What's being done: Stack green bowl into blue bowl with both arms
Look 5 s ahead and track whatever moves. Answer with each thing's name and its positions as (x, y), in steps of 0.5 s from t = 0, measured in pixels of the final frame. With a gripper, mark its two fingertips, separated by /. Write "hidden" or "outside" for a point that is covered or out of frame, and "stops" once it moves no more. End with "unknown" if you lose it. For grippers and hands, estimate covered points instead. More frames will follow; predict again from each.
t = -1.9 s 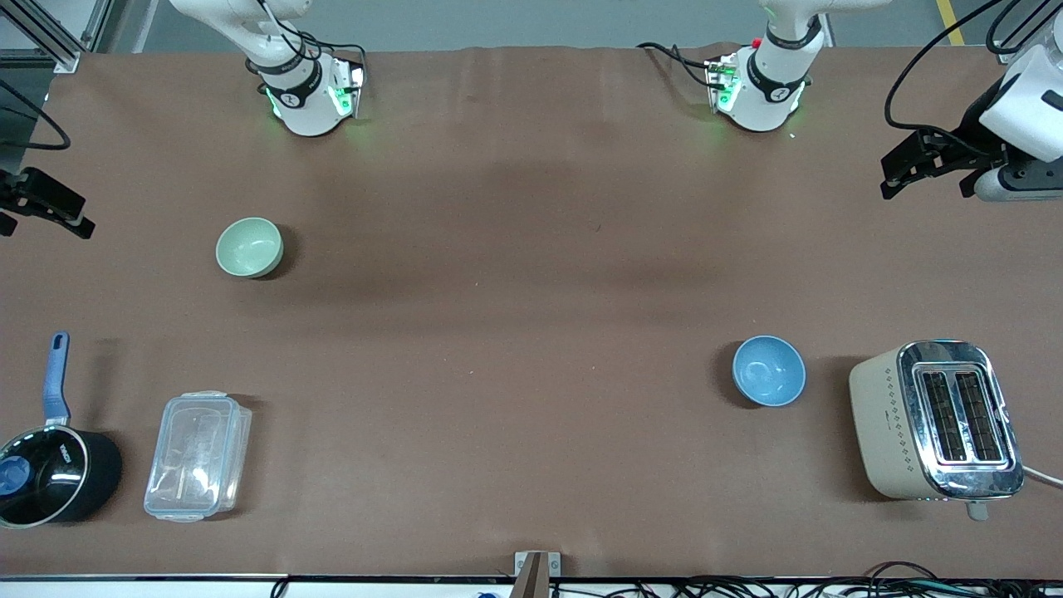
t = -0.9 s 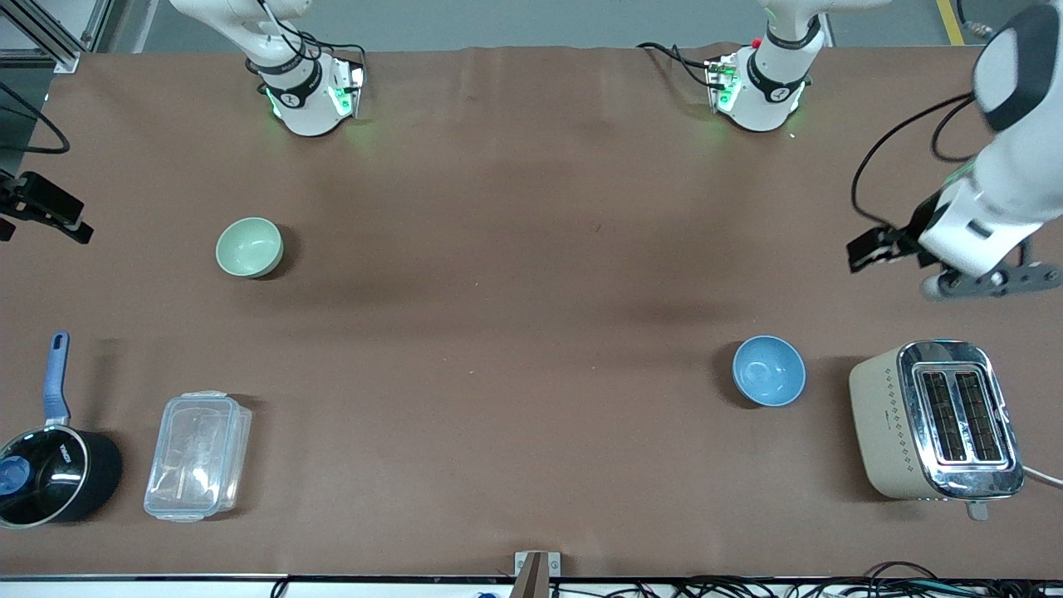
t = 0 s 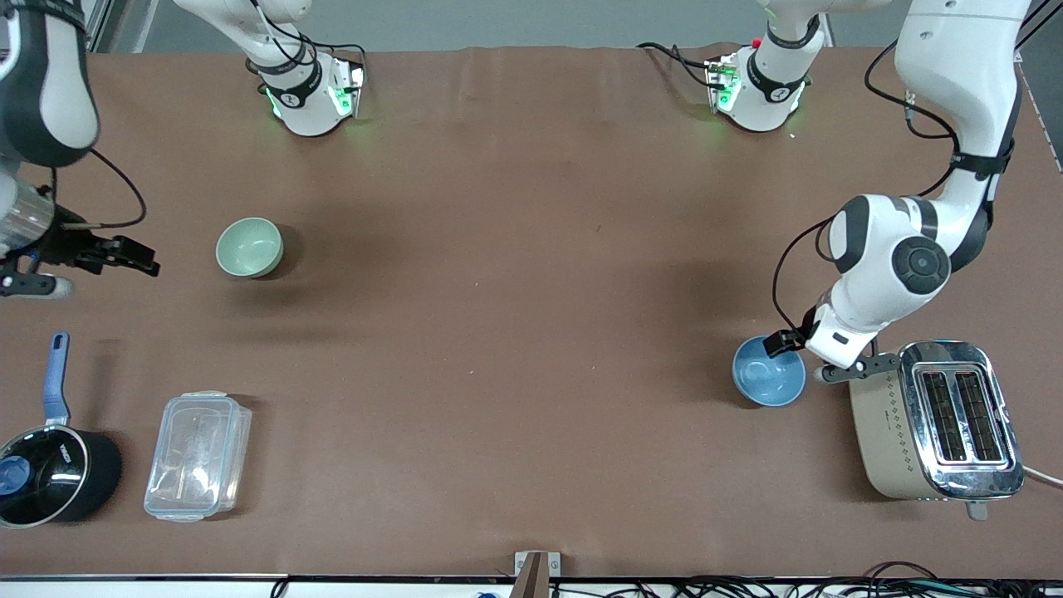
green bowl: (249, 248) (249, 248) (249, 248) (249, 248) (255, 249) (248, 248) (195, 242) (175, 244) (178, 251) (183, 258) (300, 264)
blue bowl: (769, 370) (769, 370) (769, 370) (761, 376) (717, 371) (637, 352) (558, 322) (524, 304) (508, 291) (492, 279) (492, 279)
robot's left gripper: (772, 354)/(816, 346) (780, 363)/(817, 356) (786, 363)/(802, 360) (797, 374)/(800, 374) (756, 365)/(759, 364) (672, 344)/(675, 344) (583, 311)/(585, 310) (531, 272)/(534, 271) (519, 271)/(522, 270) (508, 284)/(541, 273) (610, 308)/(663, 290)
robot's right gripper: (103, 270)/(155, 271) (155, 256)/(198, 259) (193, 248)/(232, 252) (208, 245)/(245, 249) (225, 246)/(246, 248) (225, 251)/(227, 251) (160, 234)/(163, 234) (106, 249)/(108, 249) (104, 257)/(107, 257) (143, 261)/(146, 261) (262, 260)/(265, 260)

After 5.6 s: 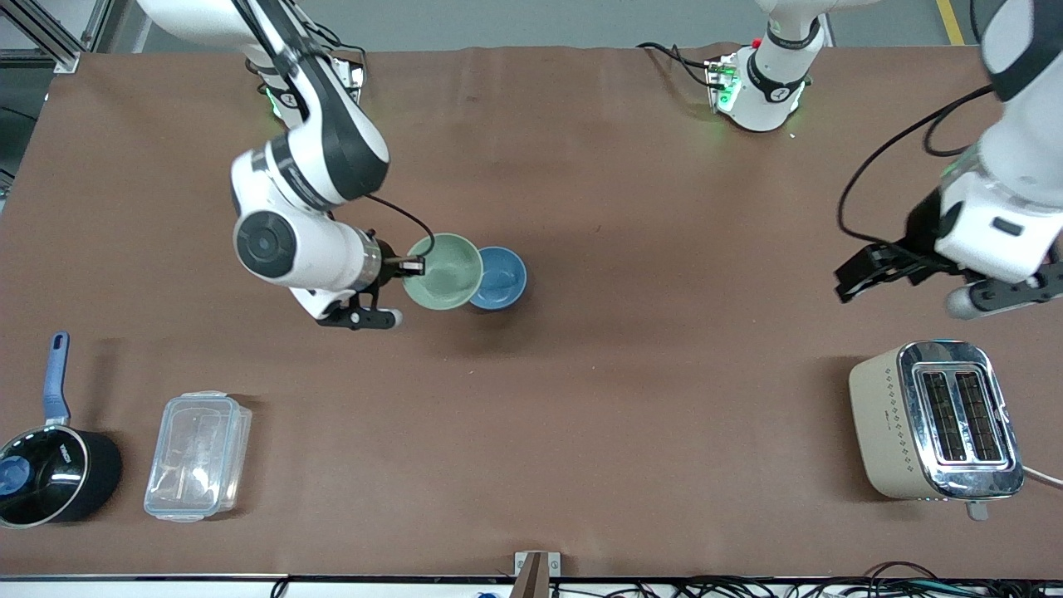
green bowl: (443, 271) (475, 287) (479, 280) (489, 273) stops
robot's left gripper: (845, 294)/(909, 279) (921, 232)/(999, 227) (922, 197)/(997, 197) stops
robot's right gripper: (410, 271)/(412, 271) (443, 286)/(445, 286) (447, 279)/(449, 279) (458, 270)/(460, 270) (459, 270)/(462, 270) (458, 272)/(461, 272) (452, 272)/(465, 272) (398, 272)/(445, 271) (240, 285)/(297, 287) (29, 259)/(92, 265) outside/(56, 196)

